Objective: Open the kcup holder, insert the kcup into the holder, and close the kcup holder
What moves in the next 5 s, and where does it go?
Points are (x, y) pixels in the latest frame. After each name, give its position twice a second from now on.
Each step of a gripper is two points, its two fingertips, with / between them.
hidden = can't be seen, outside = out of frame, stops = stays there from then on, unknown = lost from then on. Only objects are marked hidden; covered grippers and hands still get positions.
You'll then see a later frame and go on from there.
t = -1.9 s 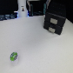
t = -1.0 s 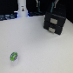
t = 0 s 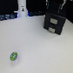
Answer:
black K-cup holder drawer with silver handle: (55, 18) (55, 18) (55, 18) (55, 18) (55, 19) (55, 20) (55, 21) (54, 22) (53, 25) (53, 26) (53, 27)
robot gripper: (47, 9)/(59, 13) (50, 12)/(60, 16) (50, 16)/(60, 19) (50, 19)/(59, 22) (49, 22)/(59, 25) (49, 23)/(58, 26) (49, 25)/(57, 28) (48, 28)/(56, 31) (46, 32)/(56, 36) (44, 35)/(54, 41) (41, 36)/(52, 44)

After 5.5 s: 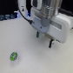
white K-cup with green lid: (14, 59) (14, 59) (14, 59) (14, 59) (14, 59) (14, 59) (14, 59) (15, 58) (16, 51) (24, 39) (32, 25)
robot gripper: (38, 38)/(50, 48) (30, 40)/(39, 53) (21, 44)/(24, 56) (13, 50)/(12, 62) (13, 52)/(13, 64) (13, 55)/(13, 65) (14, 55)/(13, 64) (14, 55)/(14, 63) (16, 48)/(16, 55) (22, 35)/(24, 42) (30, 21)/(35, 27)

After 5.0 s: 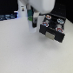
white K-cup with green lid: (32, 25) (41, 17) (49, 11) (53, 11) (57, 11) (58, 13) (56, 16) (55, 19) (55, 20) (55, 18) (55, 18)
robot gripper: (30, 21)/(35, 27) (38, 14)/(45, 18) (46, 9)/(53, 11) (49, 9)/(57, 11) (53, 9)/(61, 11) (55, 11)/(62, 13) (53, 14)/(60, 16) (52, 17)/(59, 19) (52, 18)/(59, 20) (52, 16)/(59, 18) (52, 16)/(59, 18)

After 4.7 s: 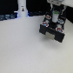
white K-cup with green lid: (56, 16) (55, 18) (54, 21) (54, 23) (53, 25) (53, 25) (53, 25) (53, 25) hidden hidden hidden
black K-cup holder drawer with silver handle: (53, 27) (53, 27) (53, 27) (53, 27) (53, 27) (53, 27) (53, 27) (53, 27) (53, 27) (53, 26) (53, 25)
robot gripper: (52, 14)/(59, 17) (52, 17)/(58, 19) (51, 19)/(58, 22) (51, 21)/(58, 24) (50, 22)/(59, 25) (50, 20)/(62, 23) (49, 20)/(63, 23) (47, 24)/(62, 29) (47, 33)/(61, 40) (48, 35)/(61, 40) (49, 36)/(61, 39)

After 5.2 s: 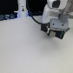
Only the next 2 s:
black K-cup holder drawer with silver handle: (53, 25) (54, 23) (54, 21) (55, 20) (55, 19)
robot gripper: (49, 36)/(61, 38) (53, 33)/(64, 34) (56, 29)/(65, 28) (58, 25)/(66, 24) (60, 22)/(67, 20)

